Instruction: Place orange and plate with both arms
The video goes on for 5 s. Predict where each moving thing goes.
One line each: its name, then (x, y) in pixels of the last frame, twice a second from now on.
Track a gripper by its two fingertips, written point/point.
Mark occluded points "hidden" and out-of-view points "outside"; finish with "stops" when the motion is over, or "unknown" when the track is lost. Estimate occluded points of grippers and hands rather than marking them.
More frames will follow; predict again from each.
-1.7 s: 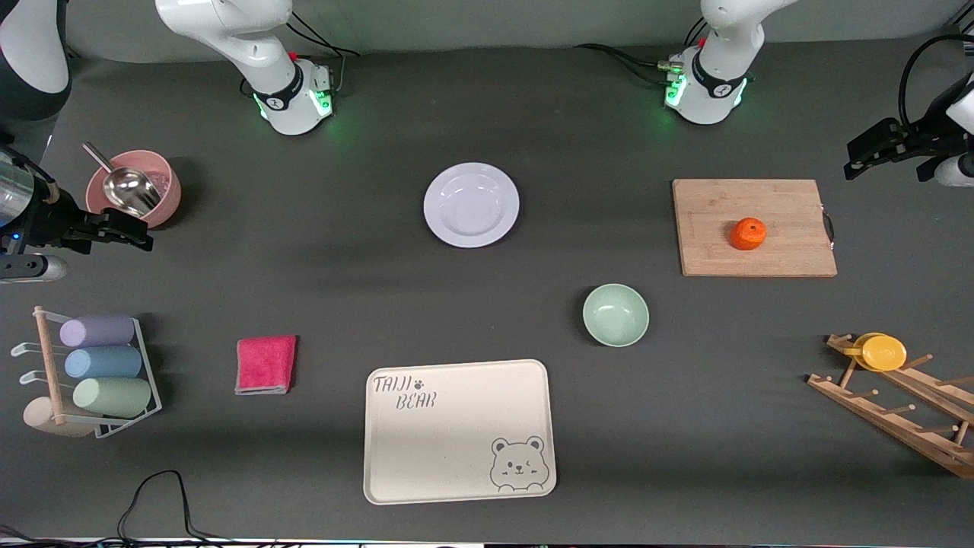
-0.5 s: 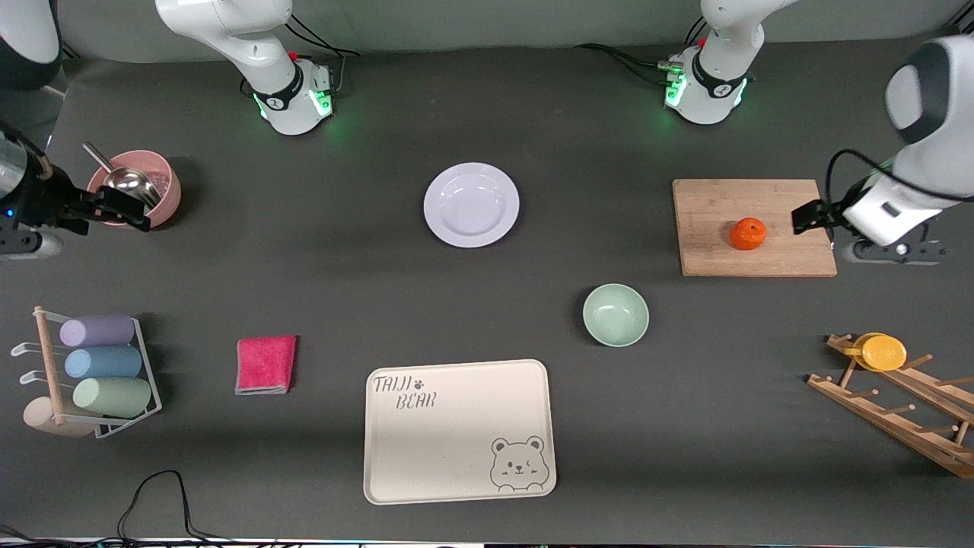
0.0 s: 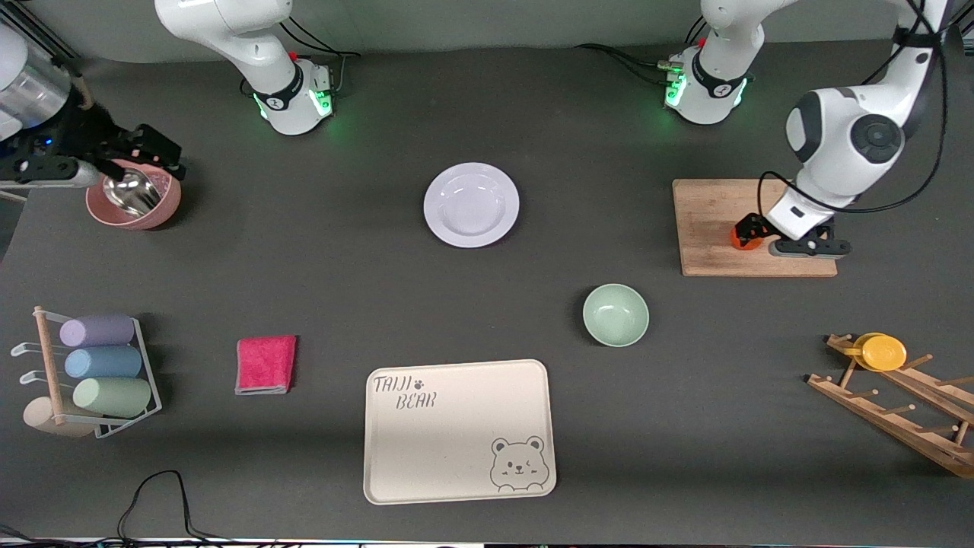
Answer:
orange: (747, 233) (741, 233) (741, 233) (749, 227) (743, 202) (678, 169) (576, 154) (524, 157) hidden hidden hidden
robot's left gripper: (744, 243)/(787, 245) (721, 240)/(759, 242) (725, 241)/(751, 243) (727, 237)/(754, 239) (733, 209)/(763, 213) (658, 179)/(690, 180) (554, 162)/(585, 157) (487, 179)/(515, 171) (470, 196)/(495, 189) (462, 215)/(486, 208) (461, 226)/(498, 217)
robot's right gripper: (124, 177)/(180, 176) (175, 151)/(229, 153) (202, 132)/(253, 132) (235, 147)/(276, 144) (275, 173)/(301, 160) (316, 185)/(329, 167) (336, 205)/(342, 185) (343, 212)/(349, 194) stops

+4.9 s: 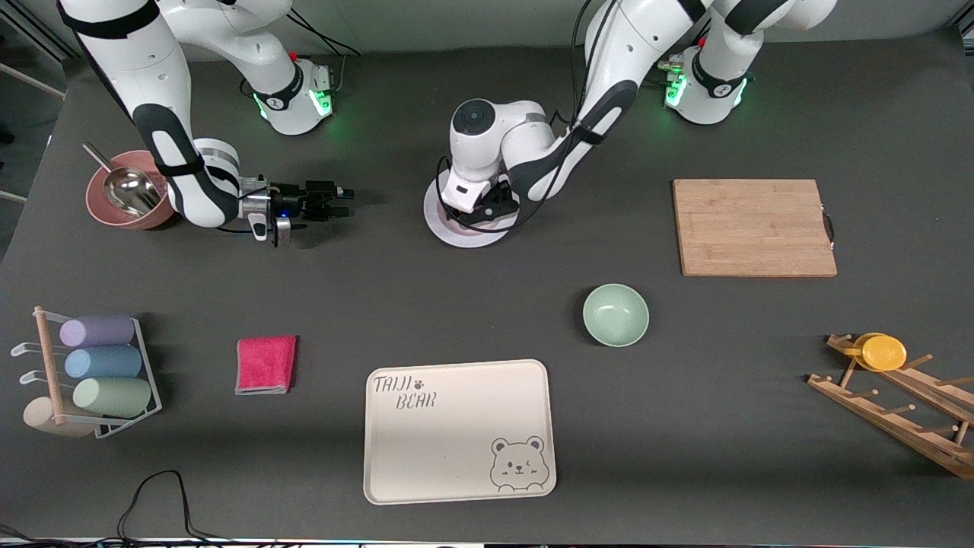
orange: hidden hidden (473, 207) (473, 207) (473, 207) (473, 207) (473, 207) (476, 211) (475, 255) (473, 300) (472, 344)
pale lavender plate: (470, 204) (470, 204) (470, 204) (470, 204) (470, 204) (470, 204) (470, 204) (475, 209) (473, 253) (471, 296) (471, 340)
robot's left gripper: (459, 221)/(494, 211) (497, 255)/(540, 247) (607, 258)/(662, 257) (765, 262)/(826, 267) (818, 253)/(881, 257) (815, 231)/(880, 235) (815, 211)/(881, 215) (821, 205)/(886, 209) (818, 209)/(883, 213) stops
robot's right gripper: (349, 210)/(354, 194) (354, 209)/(357, 200) (356, 207)/(358, 201) (359, 207)/(361, 201) (398, 207)/(400, 201) (421, 208)/(424, 202) (430, 208)/(432, 202) (433, 208)/(433, 207) (422, 212)/(422, 211) (413, 253)/(413, 253) (419, 349)/(419, 349)

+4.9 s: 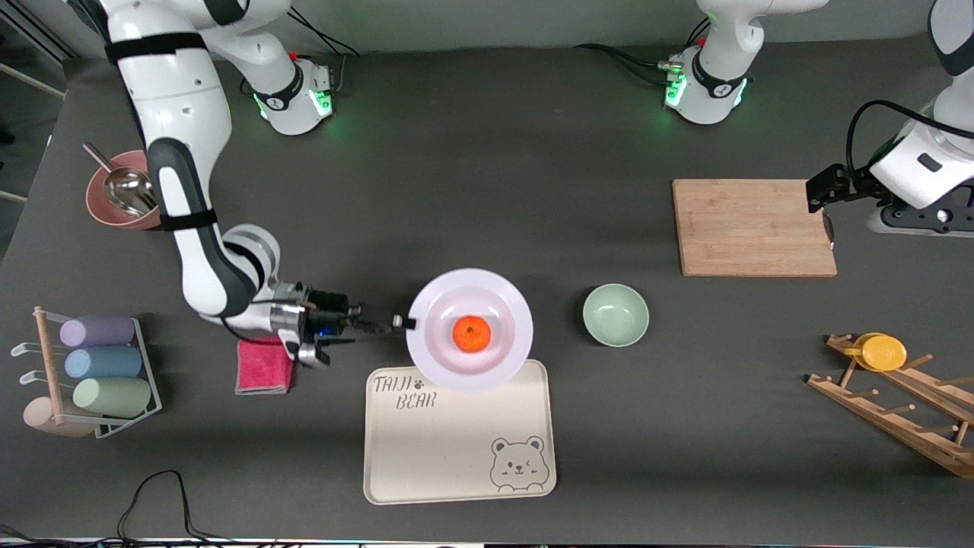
orange: (472, 333) (473, 377) (475, 420) stops
pale lavender plate: (470, 329) (472, 372) (473, 416) stops
robot's right gripper: (417, 327)/(417, 327) (422, 398)/(422, 398) (424, 409)/(424, 409) (425, 406)/(426, 406) (424, 407)/(425, 406) (418, 405)/(422, 402) (370, 398)/(382, 393) (258, 371)/(291, 359) (142, 290)/(190, 281) (100, 248)/(155, 240) (107, 250)/(162, 245)

